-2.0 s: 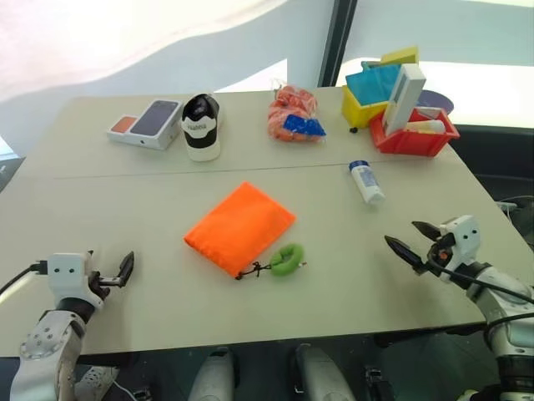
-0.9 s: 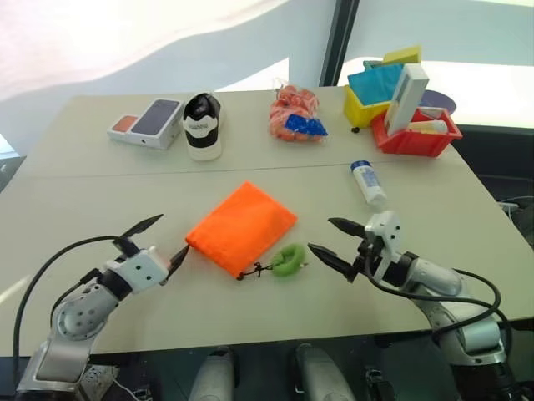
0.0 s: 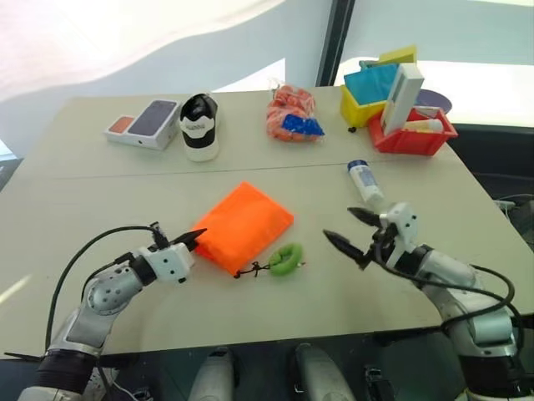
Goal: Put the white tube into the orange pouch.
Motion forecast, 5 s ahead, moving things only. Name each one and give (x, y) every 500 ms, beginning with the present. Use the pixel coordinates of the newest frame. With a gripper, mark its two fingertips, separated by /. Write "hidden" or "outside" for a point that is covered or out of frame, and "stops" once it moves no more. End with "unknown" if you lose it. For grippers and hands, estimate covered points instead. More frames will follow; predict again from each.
white tube with blue cap: (366, 182) (366, 182) (361, 179) (292, 247) (275, 265) (286, 264) (301, 264) (297, 246) (291, 216) (291, 204) hidden
orange drawstring pouch: (240, 228) (243, 228) (246, 228) (250, 224) (260, 215) (276, 220) (280, 229) (280, 226) (281, 204) (280, 206) (276, 210)
green fuzzy pull ring: (287, 260) (287, 260) (287, 260) (287, 260) (288, 260) (293, 262) (297, 266) (299, 267) (297, 252) (311, 249) (315, 248)
left gripper: (207, 229)/(203, 240) (214, 238)/(209, 246) (223, 228)/(218, 237) (238, 212)/(235, 218) (275, 192)/(271, 197) (289, 195)/(288, 200) (286, 218)/(286, 223) (292, 228)/(292, 231) (298, 221)/(297, 225) (295, 218)/(294, 221) (292, 225)/(292, 228)
right gripper: (323, 230)/(347, 208) (355, 190)/(377, 185) (353, 189)/(374, 185) (295, 264)/(310, 246) (281, 284)/(295, 261) (290, 282)/(306, 261) (304, 282)/(320, 264) (296, 260)/(315, 246) (285, 233)/(304, 219) (292, 219)/(310, 206) (283, 228)/(297, 213)

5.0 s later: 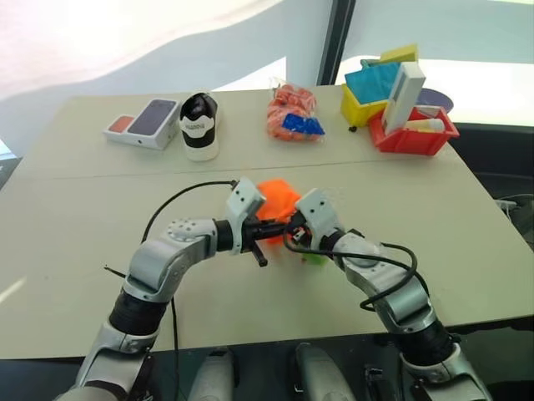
orange drawstring pouch: (276, 210) (272, 211) (270, 211) (268, 212) (266, 215) (265, 217) (270, 218) (274, 218) (280, 219) (284, 220) (286, 222)
green fuzzy pull ring: (315, 248) (331, 221) (330, 221) (327, 221) (323, 223) (319, 224) (337, 221) (355, 219) (363, 226) (373, 241) (364, 272)
left gripper: (292, 225)/(292, 228) (279, 222)/(278, 225) (275, 219)/(274, 222) (265, 226)/(265, 228) (254, 233)/(254, 236) (249, 241)/(249, 243) (259, 223)/(265, 236) (268, 205)/(280, 229) (285, 203)/(296, 232) (290, 207)/(299, 237) (293, 206)/(300, 236)
right gripper: (283, 228)/(297, 213) (259, 240)/(285, 214) (273, 243)/(281, 237) (281, 241)/(288, 233) (294, 243)/(305, 227) (304, 245)/(317, 223) (325, 237)/(336, 222) (347, 230)/(354, 222) (356, 237)/(363, 230) (368, 253)/(373, 247) (359, 285)/(364, 279)

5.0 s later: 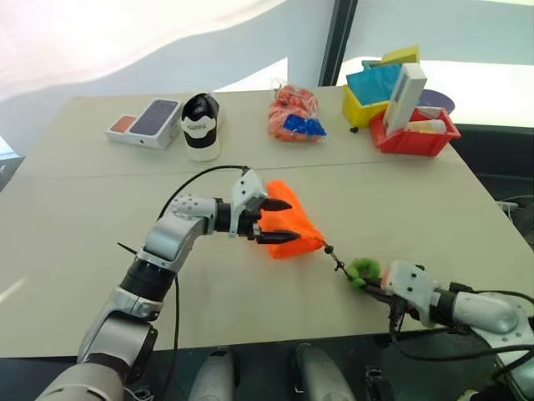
orange drawstring pouch: (286, 222) (285, 224) (284, 224) (284, 224) (283, 224) (282, 224) (280, 224) (280, 224) (280, 225) (279, 223) (270, 218)
green fuzzy pull ring: (364, 272) (353, 281) (355, 282) (353, 283) (358, 282) (363, 280) (366, 278) (364, 278) (363, 278) (357, 276) (356, 263)
left gripper: (293, 206)/(300, 236) (290, 205)/(300, 232) (273, 216)/(286, 241) (275, 220)/(287, 246) (294, 220)/(299, 249) (319, 219)/(313, 253) (339, 230)/(323, 263) (338, 238)/(323, 264) (337, 246)/(324, 265) (330, 247)/(326, 252) (303, 236)/(300, 240)
right gripper: (359, 285)/(364, 279) (341, 292)/(352, 263) (339, 272)/(354, 250) (342, 277)/(350, 262) (352, 278)/(357, 265) (360, 272)/(364, 264) (364, 268)/(369, 263) (363, 269)/(367, 264) (362, 269)/(366, 264) (356, 267)/(361, 261) (361, 258)/(365, 253)

